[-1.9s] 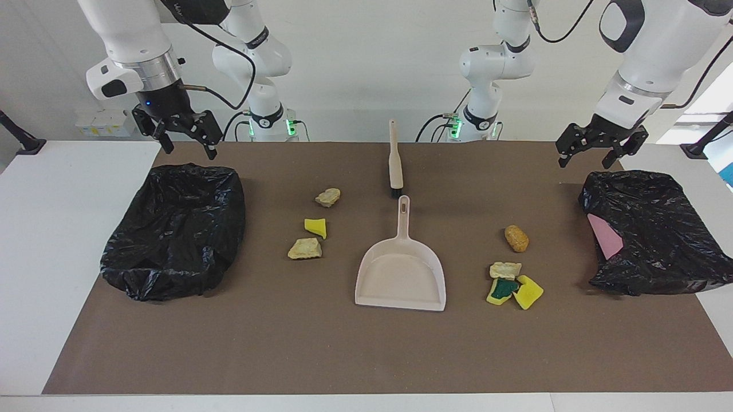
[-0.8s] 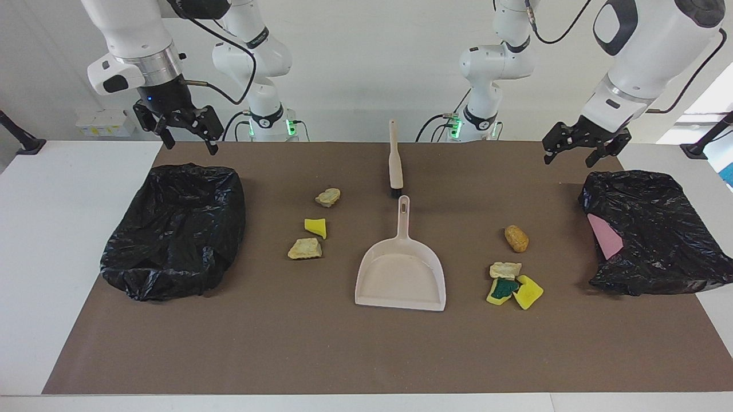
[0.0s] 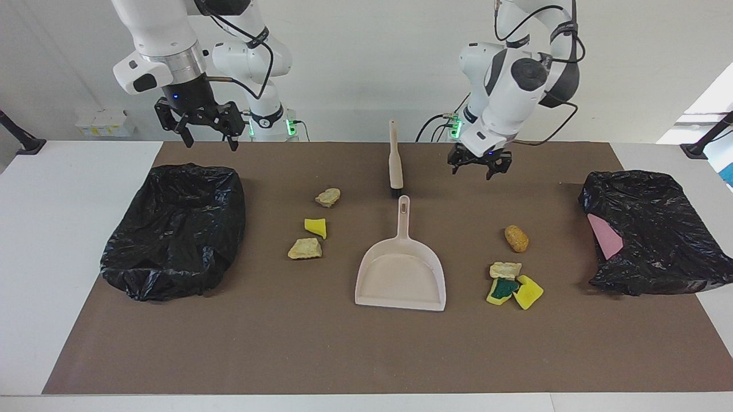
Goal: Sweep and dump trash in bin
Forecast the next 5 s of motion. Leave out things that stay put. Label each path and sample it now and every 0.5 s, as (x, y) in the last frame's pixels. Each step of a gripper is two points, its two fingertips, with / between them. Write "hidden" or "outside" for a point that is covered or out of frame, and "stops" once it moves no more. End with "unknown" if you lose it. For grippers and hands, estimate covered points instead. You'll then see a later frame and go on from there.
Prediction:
beige hand brush: (395, 164) (395, 164) (395, 164) (397, 164) (429, 173) (465, 187) (500, 194) (532, 206) (549, 221) (555, 246) (554, 271)
robot's left gripper: (456, 173)/(487, 178) (394, 162)/(422, 166) (378, 146)/(403, 149) (390, 149)/(397, 149) (418, 159)/(425, 158) (452, 165)/(460, 163) (486, 171)/(493, 169) (525, 189)/(532, 187) (531, 196)/(538, 195) (537, 224)/(545, 223) (542, 251)/(550, 251)
robot's right gripper: (192, 145)/(233, 149) (238, 158)/(279, 160) (322, 204)/(359, 208) (368, 218)/(403, 220) (387, 225)/(419, 227) (385, 227)/(416, 229) (389, 226)/(415, 227) (396, 228)/(407, 227) (386, 224)/(395, 220) (352, 241)/(359, 233) (346, 245)/(352, 236)

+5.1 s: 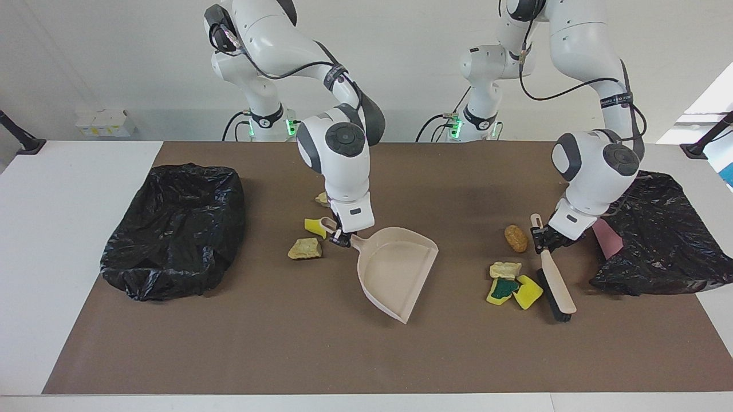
beige dustpan: (392, 267) (396, 263) (396, 262) (398, 260) (393, 259) (389, 258) (387, 256) stops
beige hand brush: (553, 276) (523, 271) (492, 263) (485, 260) (447, 248) (451, 236) (498, 218) (530, 207) (503, 209) (454, 221) (428, 233)
brown potato: (517, 238) hidden (517, 238) (517, 238) (517, 238) (517, 238) (517, 238) (515, 238) (501, 241) (455, 252) (424, 268)
pale beige chunk: (505, 270) (490, 262) (465, 248) (460, 244) (446, 232) (440, 231) (440, 231) (440, 231) (440, 231) (435, 233) (406, 248)
green and yellow sponge piece: (503, 291) (479, 281) (453, 265) (448, 260) (414, 245) (401, 240) (398, 238) (397, 237) (397, 236) (396, 236) (392, 238)
yellow sponge piece: (528, 292) (503, 286) (472, 273) (464, 268) (431, 254) (409, 259) (403, 259) (403, 257) (403, 256) (400, 257) (386, 260)
robot's left gripper: (539, 252)/(548, 252) (512, 248)/(521, 249) (481, 239)/(489, 240) (475, 237)/(483, 238) (435, 226)/(443, 226) (434, 216)/(442, 216) (485, 199)/(492, 197) (516, 188)/(522, 185) (487, 190)/(494, 188) (435, 204)/(442, 202) (409, 213)/(416, 212)

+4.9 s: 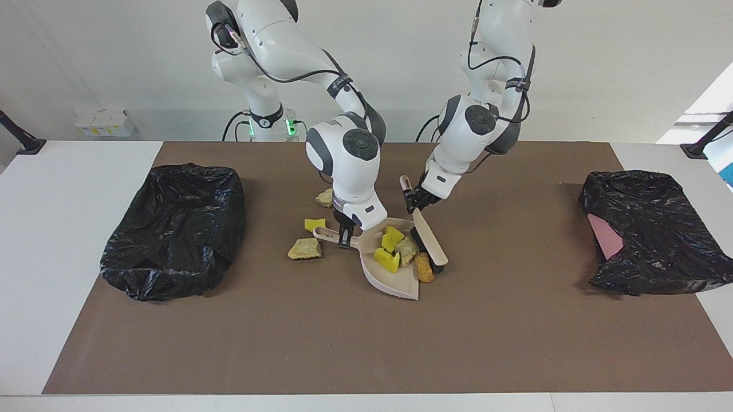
beige dustpan: (384, 253) (384, 253) (384, 253) (383, 252) (383, 252) (380, 253) (371, 254) (348, 253) (298, 235) (232, 209) (184, 200)
beige hand brush: (426, 232) (443, 237) (464, 248) (427, 241) (415, 239) (436, 222) (440, 196) (414, 179) stops
brown potato: (424, 268) (428, 270) (427, 269) (417, 267) (399, 267) (396, 267) (388, 270) (367, 268) (320, 249) (254, 220) (207, 210)
pale beige chunk: (407, 248) (405, 249) (404, 248) (404, 247) (395, 247) (391, 248) (383, 249) (362, 246) (314, 229) (248, 202) (201, 193)
green and yellow sponge piece: (392, 238) (391, 238) (391, 237) (391, 237) (382, 237) (378, 238) (369, 239) (347, 237) (299, 220) (233, 195) (185, 186)
yellow sponge piece: (386, 260) (385, 259) (385, 259) (384, 258) (375, 257) (371, 258) (362, 260) (338, 258) (289, 241) (223, 215) (175, 205)
robot's left gripper: (410, 212)/(417, 211) (427, 216)/(434, 215) (454, 227)/(461, 227) (422, 218)/(430, 220) (409, 213)/(417, 216) (430, 196)/(438, 197) (430, 174)/(438, 174) (402, 159)/(409, 159) (403, 168)/(418, 166) (430, 186)/(458, 182) (477, 197)/(509, 195)
robot's right gripper: (343, 247)/(345, 238) (343, 247)/(345, 238) (342, 246)/(344, 237) (342, 246)/(344, 237) (342, 245)/(343, 236) (341, 245)/(342, 236) (329, 247)/(331, 237) (302, 243)/(306, 233) (250, 229)/(254, 219) (181, 203)/(185, 194) (115, 189)/(120, 180)

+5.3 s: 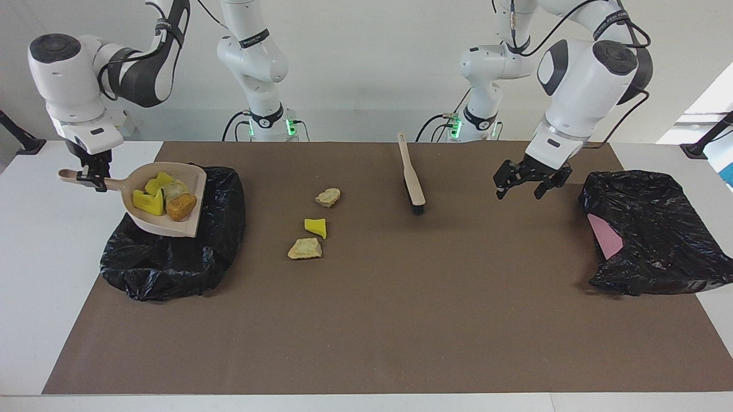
beige dustpan: (157, 196) (158, 198) (150, 189) (141, 177) (149, 175) (217, 204) (283, 243) (338, 270) (383, 276) (415, 277) (422, 278)
brown potato: (181, 206) (194, 216) (203, 221) stops
pale beige chunk: (175, 190) (185, 197) (195, 197) (197, 196) (186, 198) stops
green and yellow sponge piece: (158, 183) (169, 185) (183, 181) (192, 181) stops
yellow sponge piece: (148, 201) (158, 203) (173, 195) (191, 194) (204, 203) stops
robot's left gripper: (502, 196)/(538, 196) (537, 186)/(575, 188) (538, 184)/(575, 185) (554, 181)/(591, 180) (549, 175)/(587, 175) (546, 170)/(585, 170) stops
robot's right gripper: (102, 190)/(106, 181) (106, 188)/(109, 179) (107, 170)/(110, 160) (90, 143)/(94, 134) (102, 145)/(105, 136) (161, 173)/(168, 165) (234, 200)/(243, 194) (300, 224)/(312, 221) (363, 232)/(374, 230) (404, 234)/(415, 233) (410, 237)/(421, 236)

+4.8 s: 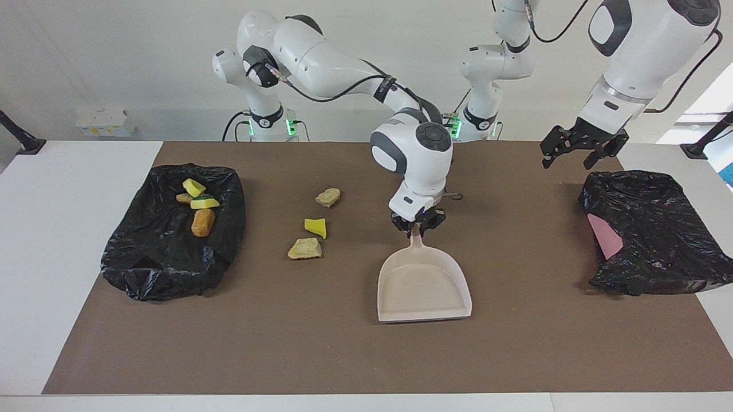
beige dustpan: (423, 279) (421, 276) (421, 276) (421, 276) (421, 276) (421, 276) (421, 276) (421, 276) (423, 276) (434, 280) (454, 273)
beige hand brush: hidden hidden hidden (412, 180) (412, 180) (412, 180) (412, 180) (412, 180) (412, 179) (408, 177) (378, 170)
robot's left gripper: (548, 165)/(586, 166) (548, 164)/(586, 165) (547, 164)/(586, 164) (547, 164)/(586, 164) (529, 174)/(568, 176) (475, 201)/(512, 204) (425, 223)/(458, 224) (403, 224)/(434, 226) (408, 230)/(422, 230) (422, 230)/(433, 230) (461, 217)/(473, 220)
robot's right gripper: (409, 236)/(420, 236) (412, 235)/(423, 235) (405, 236)/(428, 237) (397, 203)/(429, 202) (397, 162)/(426, 160) (391, 146)/(418, 142) (389, 145)/(414, 141) (392, 148)/(416, 143) (401, 146)/(410, 144) (401, 145)/(408, 144) (383, 137)/(391, 138)

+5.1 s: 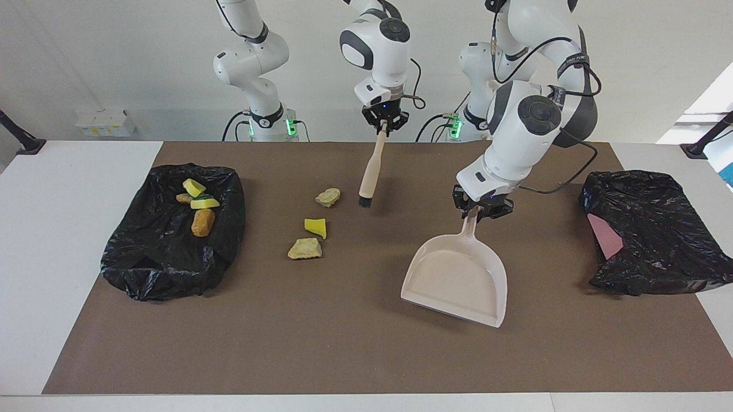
beige dustpan: (457, 272) (433, 263) (425, 242) (418, 223) (411, 217) (409, 218) (409, 220) stops
beige hand brush: (372, 169) (335, 172) (327, 176) (328, 192) (332, 209) (325, 213) (311, 215) (293, 229) (321, 230) (369, 214) (385, 211)
small tan chunk: (328, 197) (328, 197) (328, 197) (328, 207) (336, 229) (339, 234) (337, 233) (337, 233) (342, 232) (383, 218) (399, 218)
small yellow sponge piece with green backing: (316, 228) (316, 228) (316, 228) (316, 228) (322, 245) (324, 248) (323, 245) (323, 245) (342, 246) (393, 232) (413, 233)
large beige wedge chunk: (305, 248) (305, 248) (305, 248) (305, 248) (306, 258) (306, 261) (306, 261) (306, 261) (332, 265) (391, 246) (407, 244)
robot's left gripper: (465, 217)/(477, 220) (468, 217)/(478, 225) (472, 212)/(478, 221) (464, 203)/(467, 212) (458, 197)/(461, 205) (451, 196)/(455, 204) (451, 196)/(455, 204) (450, 195)/(455, 203) (449, 194)/(454, 202) (444, 196)/(449, 204) (448, 203)/(452, 211)
robot's right gripper: (379, 133)/(387, 135) (362, 140)/(368, 144) (358, 148)/(364, 154) (362, 165)/(367, 171) (361, 184)/(367, 189) (357, 181)/(364, 185) (330, 176)/(338, 180) (305, 188)/(313, 191) (319, 187)/(328, 187) (362, 178)/(370, 176) (377, 172)/(386, 171)

